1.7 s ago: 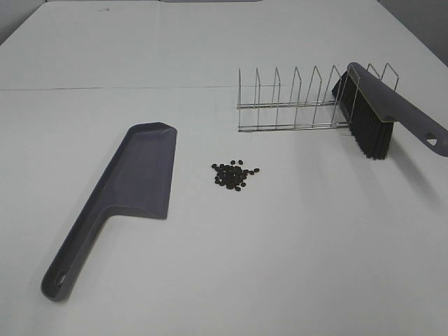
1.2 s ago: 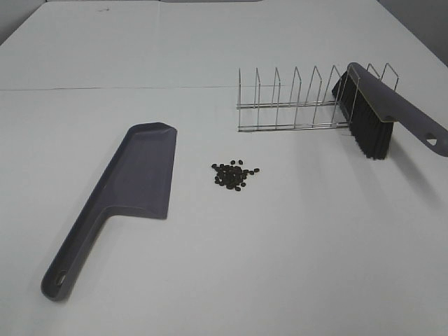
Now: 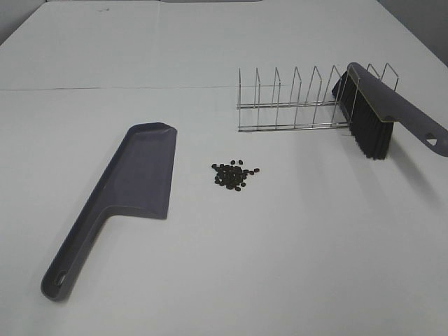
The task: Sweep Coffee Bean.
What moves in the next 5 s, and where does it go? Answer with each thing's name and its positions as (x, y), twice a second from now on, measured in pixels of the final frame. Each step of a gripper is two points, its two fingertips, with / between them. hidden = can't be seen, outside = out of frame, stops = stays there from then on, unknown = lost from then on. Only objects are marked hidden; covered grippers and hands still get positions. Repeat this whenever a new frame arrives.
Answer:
left gripper: outside outside outside outside outside outside outside (9, 210)/(65, 216) (33, 223)/(107, 228) (49, 236)/(110, 240) (56, 236)/(104, 241)

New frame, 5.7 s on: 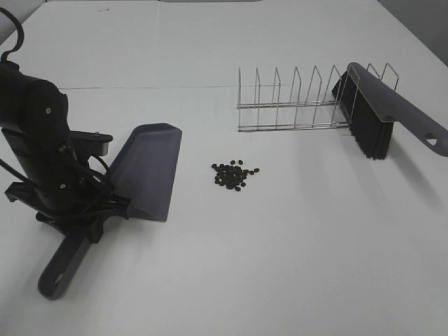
grey dustpan: (123, 196) (114, 189) (111, 187) (111, 187) (111, 188) (112, 189) (111, 192) (111, 193) (111, 193) (112, 193) (118, 191)
grey brush with black bristles: (382, 113) (382, 113) (382, 113) (382, 113) (382, 113) (382, 113) (382, 113) (382, 113) (382, 112) (396, 92) (394, 85)
left gripper: (67, 237)/(95, 242) (55, 229)/(83, 235) (50, 226)/(79, 233) (50, 225)/(79, 232) (50, 226)/(79, 233) (51, 226)/(80, 234) (50, 230)/(78, 238) (50, 230)/(78, 238) (50, 230)/(78, 238) (50, 230)/(78, 238) (57, 229)/(87, 237)
right gripper: outside outside outside outside (382, 81)/(445, 76) (365, 88)/(422, 83) (358, 101)/(406, 101) (360, 108)/(389, 104) (361, 107)/(387, 103) (377, 89)/(403, 85) (371, 81)/(399, 77)

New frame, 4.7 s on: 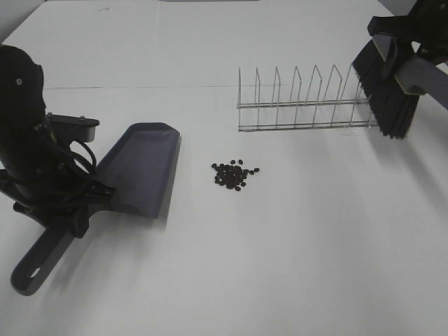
grey dustpan: (112, 193) (121, 190) (134, 197) (147, 198) (149, 197) stops
grey brush with black bristles: (404, 81) (389, 87) (372, 116) (352, 143) (297, 167) (242, 191) (203, 183) (202, 152) (252, 143) (307, 164) (301, 174)
dark coffee beans: (232, 175) (232, 175) (232, 175) (232, 175) hidden hidden hidden (155, 178) stops
left gripper: (50, 230)/(78, 238) (61, 229)/(91, 236) (77, 235)/(105, 243) (92, 236)/(118, 245) (94, 234)/(119, 243) (95, 232)/(121, 241) stops
right gripper: (385, 79)/(412, 75) (363, 82)/(393, 78) (344, 109)/(372, 105) (325, 136)/(349, 132) (273, 153)/(298, 151) (221, 170)/(247, 169) (186, 161)/(214, 163) (185, 132)/(214, 133) (228, 125)/(256, 121) (278, 150)/(305, 145) (273, 163)/(300, 158)

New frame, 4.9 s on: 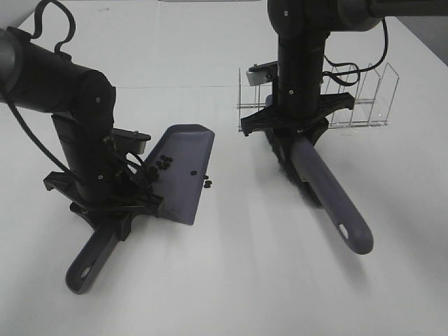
grey brush with black bristles: (313, 169) (265, 189) (188, 184) (181, 150) (225, 127) (314, 144) (386, 192) (375, 177) (365, 163) (356, 150) (348, 137)
right gripper: (285, 160)/(311, 154) (239, 171)/(266, 168) (171, 160)/(199, 163) (166, 128)/(196, 129) (202, 111)/(234, 107) (285, 134)/(318, 126) (363, 185)/(393, 178) (353, 168)/(382, 162) (343, 152)/(370, 147) (335, 138)/(361, 133) (329, 126)/(354, 122)

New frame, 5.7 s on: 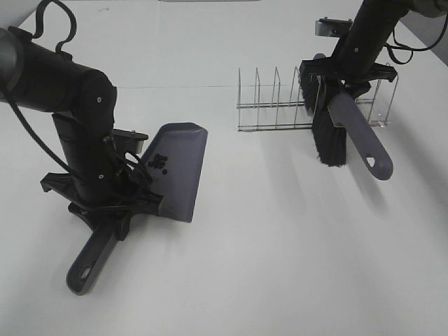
grey dustpan: (146, 193) (146, 194) (146, 194) (161, 177) stops
dark coffee beans: (145, 176) (145, 177) (145, 177) (157, 165) (158, 166) stops
left gripper: (94, 232)/(121, 240) (95, 233)/(121, 241) (95, 233)/(122, 241) (112, 216)/(138, 223) (108, 217)/(145, 225) (103, 201)/(149, 211) (99, 173)/(148, 183) outside outside outside outside
right gripper: (320, 111)/(344, 107) (308, 97)/(351, 97) (316, 57)/(358, 62) (352, 80)/(401, 87) (399, 93)/(429, 100) (430, 102)/(447, 108) outside outside outside outside outside

